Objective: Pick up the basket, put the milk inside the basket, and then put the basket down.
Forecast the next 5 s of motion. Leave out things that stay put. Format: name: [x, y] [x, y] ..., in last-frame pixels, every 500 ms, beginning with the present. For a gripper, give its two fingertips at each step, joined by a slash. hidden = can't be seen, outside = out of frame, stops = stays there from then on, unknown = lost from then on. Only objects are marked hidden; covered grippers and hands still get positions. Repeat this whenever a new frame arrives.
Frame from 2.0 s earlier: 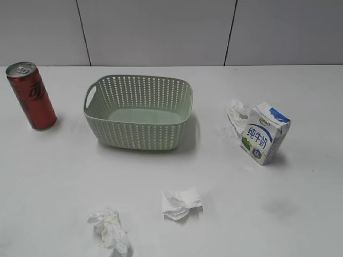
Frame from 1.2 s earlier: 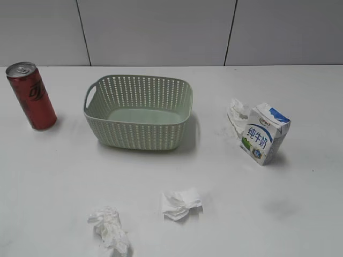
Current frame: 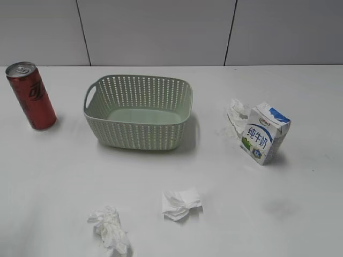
green plastic basket: [139, 112] [139, 112] [139, 112] [138, 110] [137, 104] [136, 98] [135, 92] [135, 92] [134, 93] stops
robot's left gripper: outside outside/[33, 27] [58, 82]/[89, 88] [80, 109]/[105, 112] [93, 120]/[100, 120] [95, 109]/[95, 109] [90, 103]/[91, 103] [90, 103]/[91, 103] [90, 104]/[90, 104] stops
robot's right gripper: outside outside outside outside outside outside outside outside [338, 95]/outside [287, 88]/[320, 76] [262, 96]/[288, 88]

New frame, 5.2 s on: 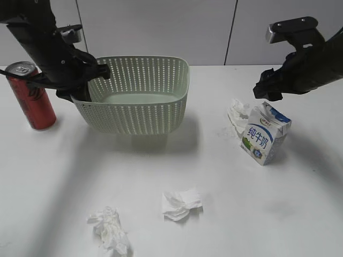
robot's right gripper: [257, 94]/[279, 89] [264, 92]/[264, 92] [249, 94]/[276, 90] [263, 72]/[291, 66] [323, 104]/outside outside outside outside outside outside [285, 98]/[318, 86]

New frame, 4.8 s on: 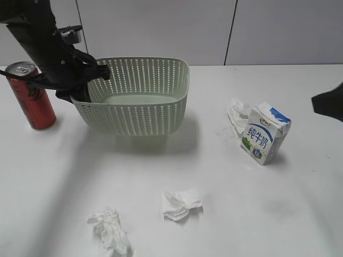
green plastic basket: [133, 96] [133, 96] [133, 95] [133, 95] [134, 93] [136, 90] [138, 90] [139, 92] [140, 93] [141, 93] [143, 95]
white and blue milk carton: [265, 134] [265, 134] [265, 134] [265, 133] [264, 115] [212, 44] [181, 39] [161, 71] [151, 87] stops
robot's left gripper: [88, 107]/[88, 107] [88, 106]/[88, 106] [88, 106]/[88, 106] [88, 105]/[88, 105] [89, 104]/[89, 104] [90, 101]/[91, 101] [99, 99]/[99, 99] [96, 98]/[96, 98] [96, 98]/[96, 98] [96, 99]/[96, 99] [99, 98]/[99, 98]
robot's right gripper: [317, 103]/outside [264, 107]/[294, 97] [251, 131]/[277, 121] [254, 138]/[267, 133] [256, 121]/[269, 117] [203, 38]/[215, 32] [159, 63]/[170, 54] [141, 97]/[153, 84] [141, 76]/[159, 57] [208, 15]/[235, 0] [298, 95]/[329, 83]

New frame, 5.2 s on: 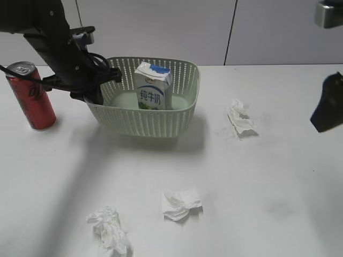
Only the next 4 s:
green plastic basket: [144, 97] [145, 110] [146, 112] stops
white and blue milk carton: [153, 89] [155, 102] stops
robot's left gripper: [100, 103]/[101, 103] [104, 119]/[105, 119] [89, 114]/[117, 111] [48, 67]/[85, 63] outside outside outside outside outside
robot's right gripper: [316, 121]/outside outside outside outside outside outside outside outside outside

